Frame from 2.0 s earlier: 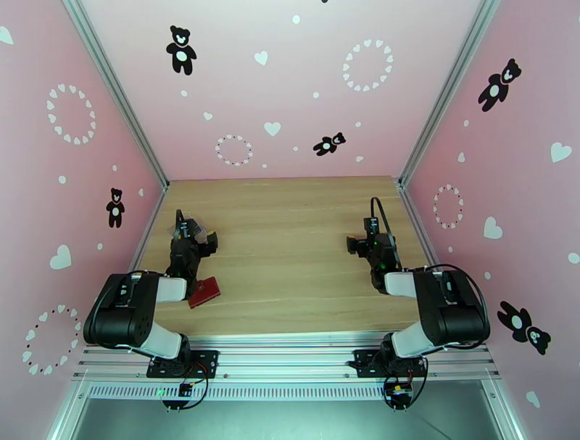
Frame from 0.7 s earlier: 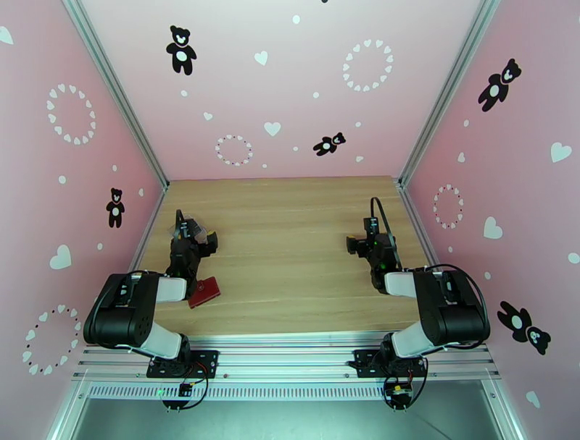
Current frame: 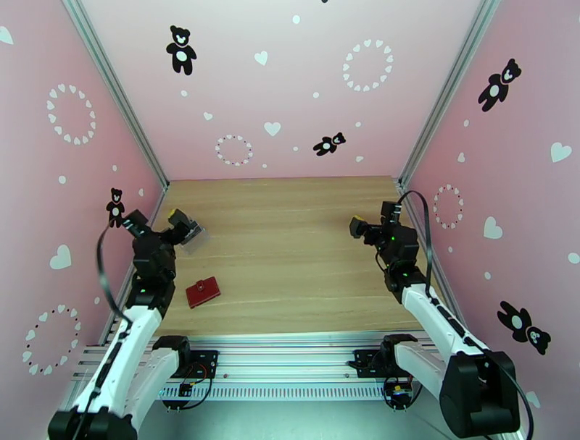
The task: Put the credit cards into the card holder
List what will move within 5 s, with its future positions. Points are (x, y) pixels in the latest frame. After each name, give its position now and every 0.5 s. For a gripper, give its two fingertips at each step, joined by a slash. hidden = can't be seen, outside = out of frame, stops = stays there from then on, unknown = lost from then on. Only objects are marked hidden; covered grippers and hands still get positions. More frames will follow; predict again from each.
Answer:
clear plastic box with cards: (189, 234) (189, 234) (189, 234) (199, 233) (228, 234) (253, 237) (257, 236) (256, 241) (255, 247) (255, 252) (255, 257)
left gripper: (171, 213)/(175, 211) (172, 213)/(175, 215) (174, 213)/(163, 230) (188, 208)/(172, 231) (222, 208)/(206, 230) (244, 217)/(227, 240) (234, 233)/(215, 258) (231, 238)/(213, 263) (231, 241)/(212, 264) stops
right gripper: (354, 218)/(359, 217) (344, 234)/(347, 231) (341, 240)/(343, 236) (338, 242)/(341, 239) (337, 243)/(339, 239) (318, 238)/(320, 234) (276, 225)/(274, 221) (266, 229)/(263, 225) (264, 236)/(261, 232) (263, 242)/(260, 238) (264, 244)/(261, 240)

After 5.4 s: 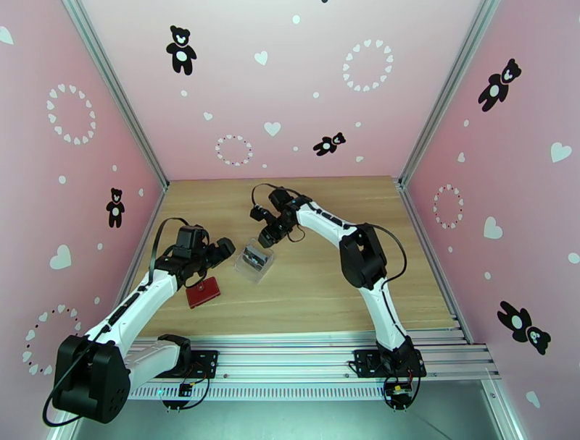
clear plastic box with cards: (255, 260) (255, 260) (255, 260) (275, 262) (325, 252) (333, 251) (341, 250) stops
red card holder: (203, 292) (203, 292) (203, 292) (203, 292) (203, 292) (203, 292) (203, 292) (203, 292) (203, 292) (222, 286) (232, 282)
left gripper: (228, 243)/(210, 265) (228, 243)/(210, 265) (228, 244)/(210, 267) (228, 245)/(210, 268) (228, 247)/(209, 272) (224, 250)/(205, 274) (219, 253)/(201, 277) (212, 264)/(193, 287) (213, 278)/(190, 301) (251, 273)/(232, 289) (243, 270)/(232, 281)
right gripper: (265, 245)/(261, 242) (266, 249)/(260, 244) (266, 247)/(262, 244) (285, 249)/(283, 246) (340, 244)/(337, 240) (346, 239)/(343, 234) (352, 235)/(348, 229) (330, 243)/(327, 236) (311, 255)/(308, 248) (310, 261)/(307, 253) (291, 271)/(290, 263)

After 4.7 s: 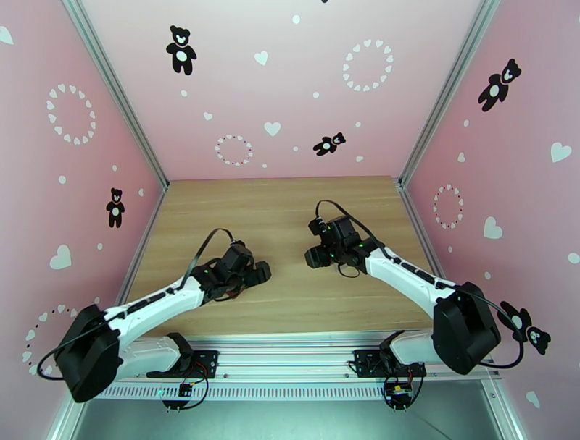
red card holder: (230, 283) (232, 282) (236, 281) (259, 282) (292, 292) (292, 292) (290, 289) (287, 285) stops
left gripper: (266, 271)/(249, 283) (234, 272)/(225, 281) (231, 280)/(227, 285) (251, 281)/(248, 286) (284, 288)/(281, 292) (276, 272)/(273, 276) (279, 276)/(276, 280) (279, 290)/(277, 295) (270, 299)/(268, 304) (276, 268)/(275, 273) (281, 282)/(279, 287)
right gripper: (309, 263)/(307, 255) (279, 274)/(277, 266) (254, 278)/(251, 270) (268, 283)/(265, 275) (309, 276)/(307, 268) (302, 306)/(300, 297) (304, 303)/(302, 295) (302, 281)/(300, 273) (292, 258)/(290, 251) (307, 283)/(306, 275) (299, 279)/(297, 272)

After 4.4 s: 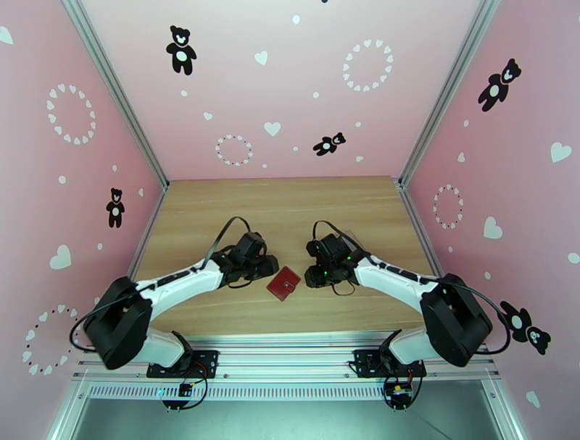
left gripper: (275, 265)/(274, 270) (280, 279)/(278, 284) (285, 293)/(283, 298) (273, 288)/(271, 292) (271, 286)/(269, 291) (271, 286)/(269, 291) (272, 286)/(270, 291) (271, 285)/(270, 290) (270, 284)/(269, 288) (266, 283)/(265, 288) (260, 283)/(259, 287)
right gripper: (309, 283)/(307, 275) (301, 280)/(299, 273) (293, 276)/(290, 270) (285, 280)/(283, 273) (281, 283)/(277, 277) (280, 284)/(276, 279) (279, 284)/(276, 280) (281, 282)/(279, 278) (285, 276)/(283, 272) stops

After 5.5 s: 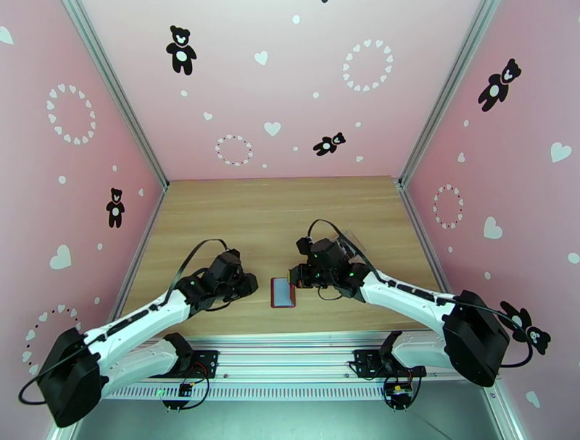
red card holder: (285, 291) (289, 290) (292, 291) (295, 291) stops
left gripper: (255, 282)/(254, 287) (287, 280)/(285, 285) (300, 287)/(298, 292) (301, 287)/(299, 292) (301, 287)/(299, 292) (286, 289)/(285, 293) (281, 292)/(279, 297) (277, 287)/(276, 292) (275, 282)/(274, 286) stops
right gripper: (290, 280)/(289, 275) (304, 281)/(303, 276) (311, 283)/(310, 278) (311, 279)/(310, 274) (307, 289)/(306, 284) (310, 293)/(309, 289) (308, 293)/(307, 289) (309, 277)/(308, 273) (322, 251)/(319, 246) (338, 247)/(335, 242) (341, 245)/(337, 240)

